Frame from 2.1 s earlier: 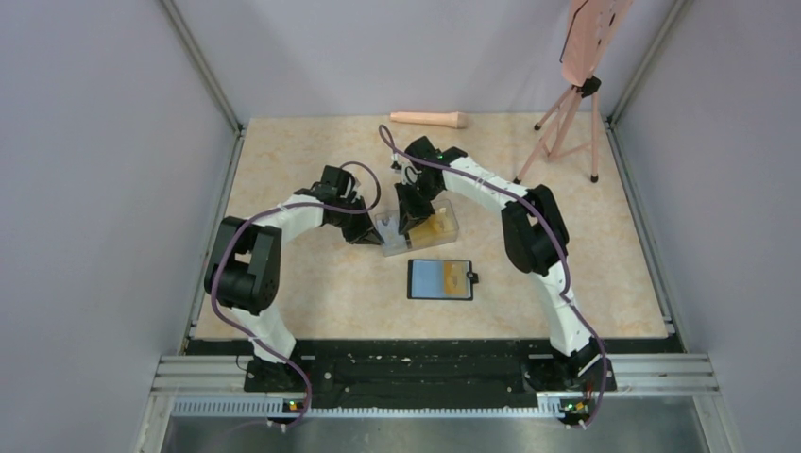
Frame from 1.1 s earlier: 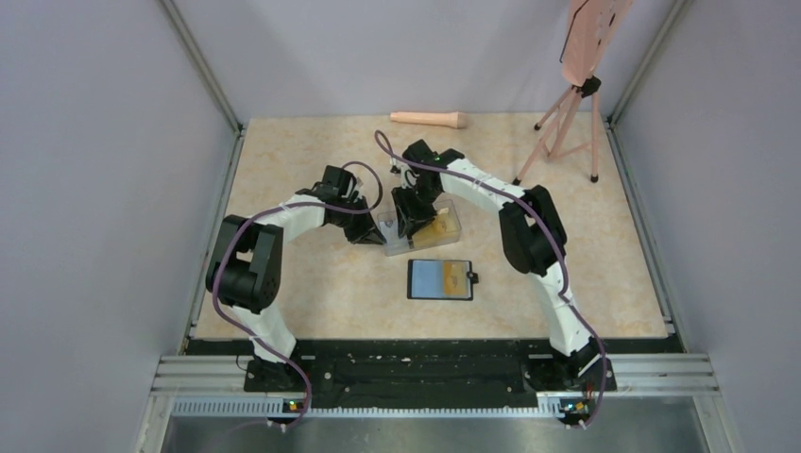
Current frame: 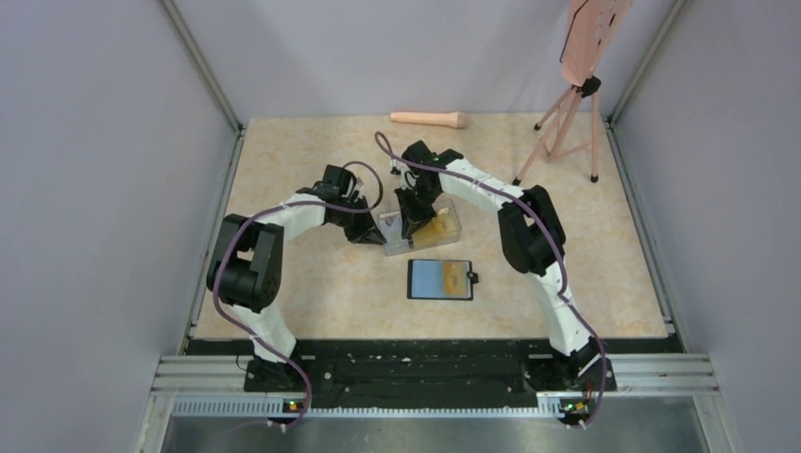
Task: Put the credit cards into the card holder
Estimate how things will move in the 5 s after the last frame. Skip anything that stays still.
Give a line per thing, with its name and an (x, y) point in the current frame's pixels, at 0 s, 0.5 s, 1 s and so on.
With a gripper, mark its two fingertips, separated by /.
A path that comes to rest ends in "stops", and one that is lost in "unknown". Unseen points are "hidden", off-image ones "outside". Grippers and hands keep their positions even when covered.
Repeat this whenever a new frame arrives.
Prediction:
clear plastic card box: (421, 229) (421, 229) (421, 229) (421, 229) (421, 229) (418, 227) (387, 218) (380, 216) stops
silver credit card: (394, 231) (392, 230) (390, 228) (388, 226) (388, 226) (403, 199) (413, 202) (427, 220) (441, 243) (450, 261) (449, 269)
robot's left gripper: (385, 242)/(385, 242) (385, 242)/(385, 242) (385, 242)/(385, 242) (385, 242)/(385, 242) (385, 242)/(385, 242) (382, 241)/(382, 241) (352, 238)/(352, 238) (355, 233)/(358, 232) (407, 276)/(408, 275) (406, 286)/(408, 286) (411, 282)/(412, 282)
robot's right gripper: (405, 237)/(405, 237) (400, 234)/(401, 234) (391, 234)/(392, 234) (392, 234)/(392, 234) (393, 232)/(393, 232) (410, 204)/(410, 204) (419, 206)/(419, 206) (432, 220)/(433, 220) (455, 250)/(455, 250) (458, 263)/(458, 263) (457, 273)/(457, 273)

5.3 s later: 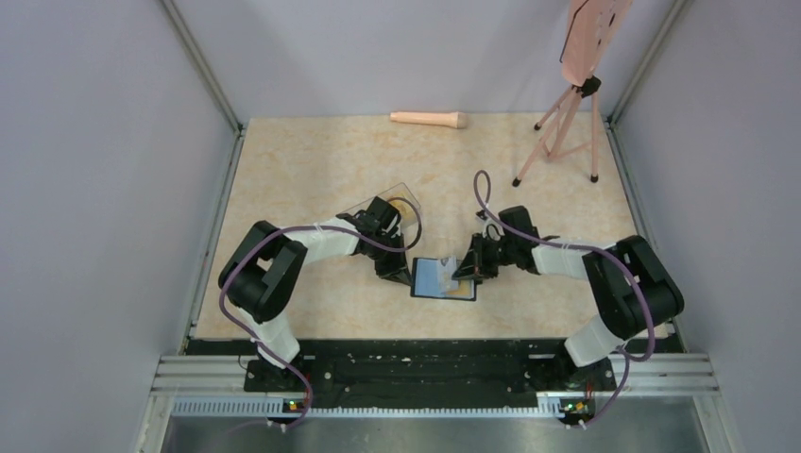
silver credit card: (448, 274) (436, 268) (444, 253) (452, 269) (454, 275) (453, 272) (451, 272) stops
robot's right gripper: (453, 276)/(453, 276) (434, 273)/(434, 273) (452, 255)/(452, 255) (462, 270)/(462, 270) (457, 276)/(458, 276) (458, 274)/(458, 274) (457, 274)/(457, 274) (452, 279)/(452, 280) stops

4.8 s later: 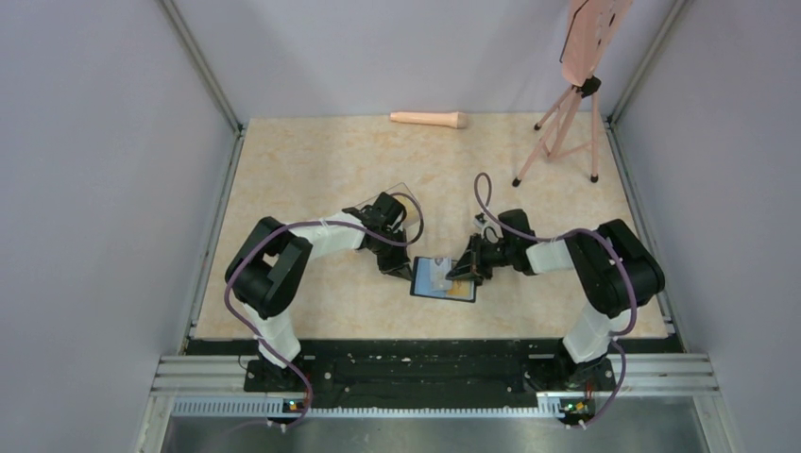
robot's left gripper: (413, 278)/(413, 278) (415, 278)/(415, 278) (415, 278)/(415, 278) (416, 278)/(416, 278) (416, 278)/(416, 278) (415, 281)/(415, 281) (411, 284)/(411, 284) (409, 270)/(416, 269) (403, 282)/(415, 274) (415, 272)/(423, 266) (433, 260)/(438, 256)
robot's right gripper: (447, 276)/(447, 277) (456, 271)/(456, 271) (461, 278)/(461, 278) (458, 281)/(458, 281) (456, 281)/(456, 281) (444, 280)/(444, 280) (428, 271)/(433, 275) (429, 267)/(444, 272) (440, 265)/(451, 267) stops

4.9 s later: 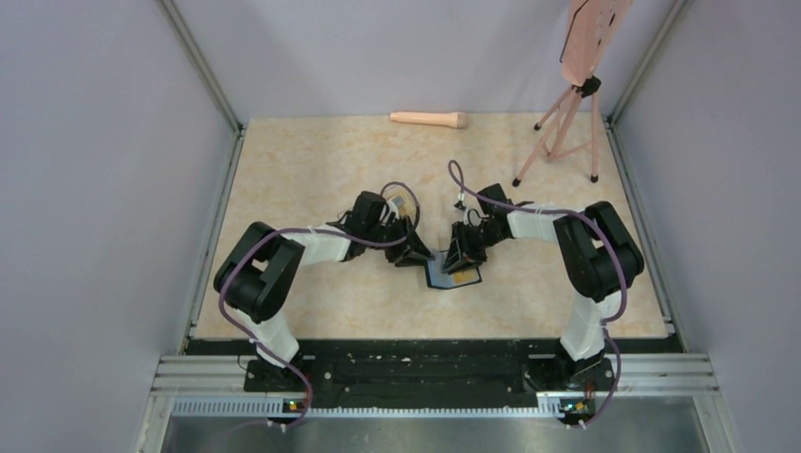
black card holder: (453, 268) (451, 266) (444, 264) (437, 260) (441, 260) stops
robot's left gripper: (428, 262)/(434, 258) (432, 257)/(432, 257) (420, 255)/(420, 255) (412, 250)/(412, 250) (436, 247)/(442, 244) (446, 250)/(449, 248) (445, 253)/(445, 253) (445, 253)/(452, 250) (456, 246)/(461, 244) (457, 250)/(462, 248) (452, 255)/(458, 253)
robot's right gripper: (443, 270)/(448, 272) (441, 269)/(447, 271) (437, 256)/(448, 259) (448, 257)/(462, 258) (448, 252)/(461, 254) (457, 236)/(468, 239) (457, 244)/(459, 245) stops

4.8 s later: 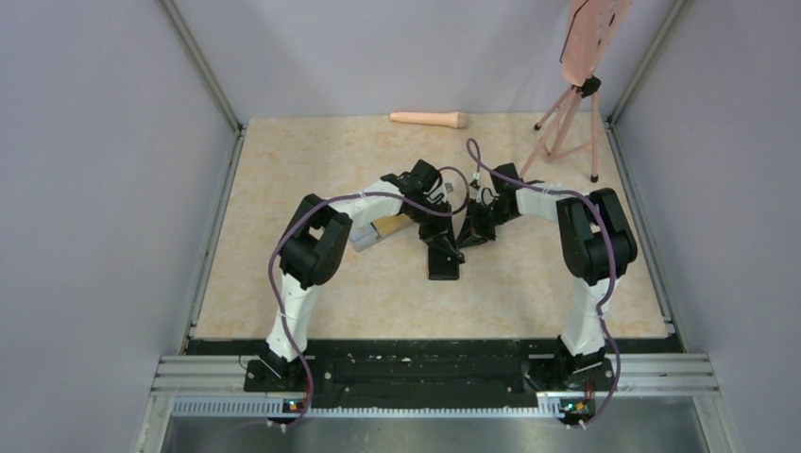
robot's left gripper: (456, 253)/(458, 252) (449, 255)/(456, 254) (449, 254)/(454, 253) (454, 254)/(454, 254) (450, 254)/(450, 254) (448, 253)/(448, 253) (446, 254)/(446, 254) stops

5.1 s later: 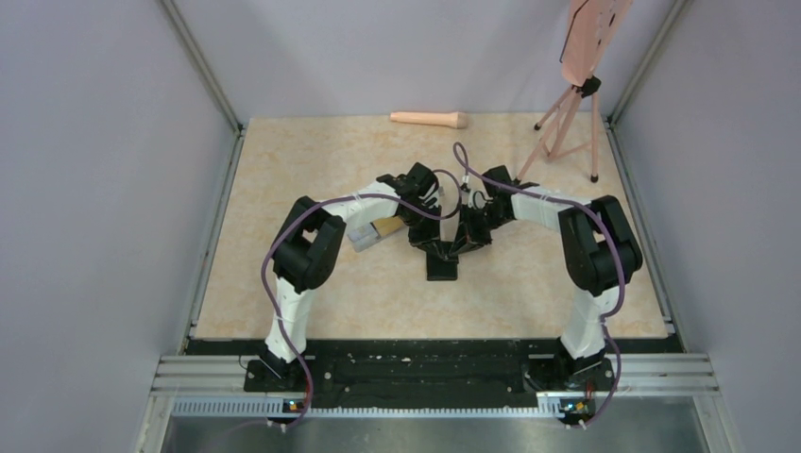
robot's left gripper: (442, 256)/(442, 256) (442, 258)/(442, 258) (441, 262)/(441, 262) (443, 257)/(447, 256) (439, 260)/(441, 259) (439, 261)/(441, 261) (438, 262)/(440, 262) (438, 263)/(440, 263) (429, 259)/(438, 259) (386, 217)/(403, 207) (332, 201)/(349, 184)
robot's right gripper: (451, 254)/(451, 254) (451, 258)/(452, 258) (451, 260)/(451, 260) (449, 261)/(449, 261) (449, 261)/(449, 261) (449, 262)/(449, 262) (449, 264)/(449, 264) (449, 266)/(449, 266) (442, 262)/(444, 262) (454, 220)/(479, 224) (487, 203)/(513, 216)

